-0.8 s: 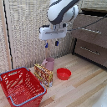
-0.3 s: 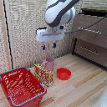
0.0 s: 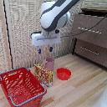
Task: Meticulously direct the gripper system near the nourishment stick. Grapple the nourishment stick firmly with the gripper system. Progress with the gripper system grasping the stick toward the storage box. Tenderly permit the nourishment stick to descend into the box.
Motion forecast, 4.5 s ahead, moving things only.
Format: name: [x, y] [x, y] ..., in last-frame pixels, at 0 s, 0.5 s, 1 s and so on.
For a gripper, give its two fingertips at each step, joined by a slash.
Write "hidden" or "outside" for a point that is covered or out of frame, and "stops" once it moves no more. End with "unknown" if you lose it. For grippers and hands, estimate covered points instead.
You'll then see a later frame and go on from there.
yellow and red snack box: [44, 75] [44, 75] [44, 75] [44, 75] [43, 74] [42, 73] [41, 62] [44, 51] [40, 46] [32, 53]
gripper: [51, 51]/[41, 52] [47, 58]/[37, 60] [46, 64]/[37, 67] [47, 69]/[38, 72] [46, 71]/[39, 74] [42, 69]/[40, 70] [41, 57]/[39, 58] [43, 46]/[41, 47] [39, 41]/[37, 42] [32, 47]/[29, 47]

